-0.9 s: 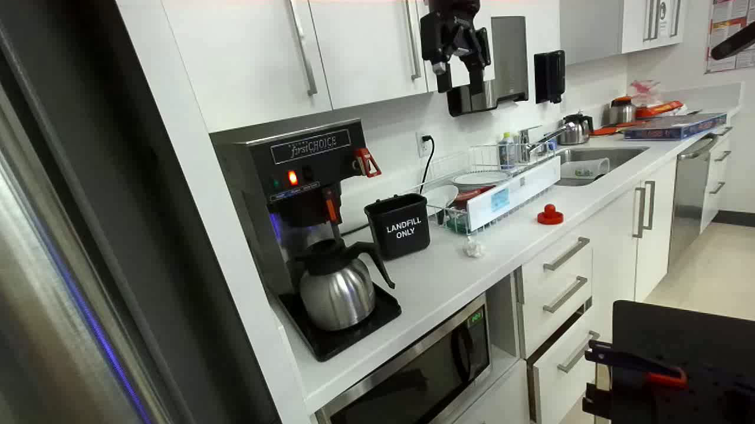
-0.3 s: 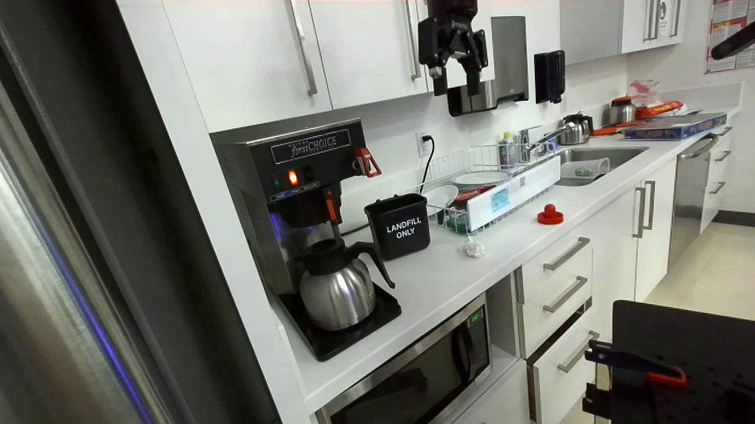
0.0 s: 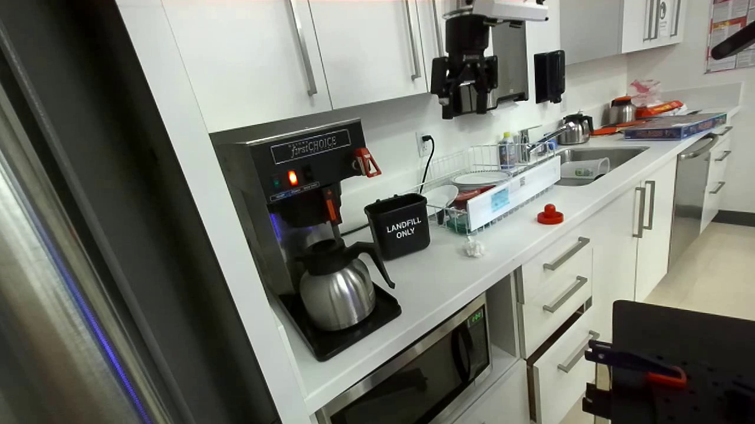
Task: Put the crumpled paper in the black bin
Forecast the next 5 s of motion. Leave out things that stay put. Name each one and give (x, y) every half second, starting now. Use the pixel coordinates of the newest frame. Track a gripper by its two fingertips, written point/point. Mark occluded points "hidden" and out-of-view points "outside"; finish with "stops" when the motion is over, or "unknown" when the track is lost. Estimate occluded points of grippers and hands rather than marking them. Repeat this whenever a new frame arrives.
crumpled white paper: (473, 247) (473, 247) (473, 247) (473, 247) (473, 247) (473, 247) (473, 247) (473, 247) (473, 247) (474, 243) (469, 221)
gripper: (478, 113)/(448, 118) (509, 153)/(477, 161) (508, 154)/(476, 162) (505, 160)/(472, 167) (499, 184)/(466, 187) (492, 198)/(460, 202) (490, 218)/(460, 223) (490, 231)/(460, 236) (487, 241)/(464, 245) (477, 241)/(471, 243) (467, 216)/(467, 216)

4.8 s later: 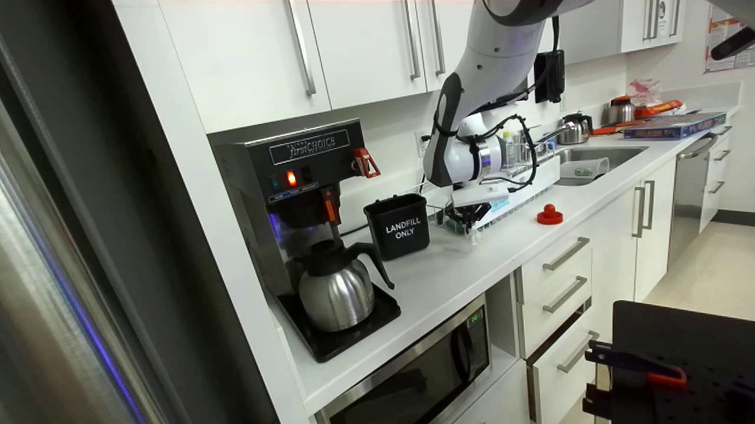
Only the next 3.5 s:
crumpled white paper: (473, 236) (463, 200) (445, 192) (424, 188) (410, 191) (402, 198) hidden hidden
gripper: (470, 230)/(469, 230) (461, 194)/(460, 194) (431, 180)/(431, 180) (424, 179)/(424, 179) (404, 186)/(404, 186) (401, 189)/(400, 190) (404, 186)/(389, 187) (424, 165)/(399, 167)

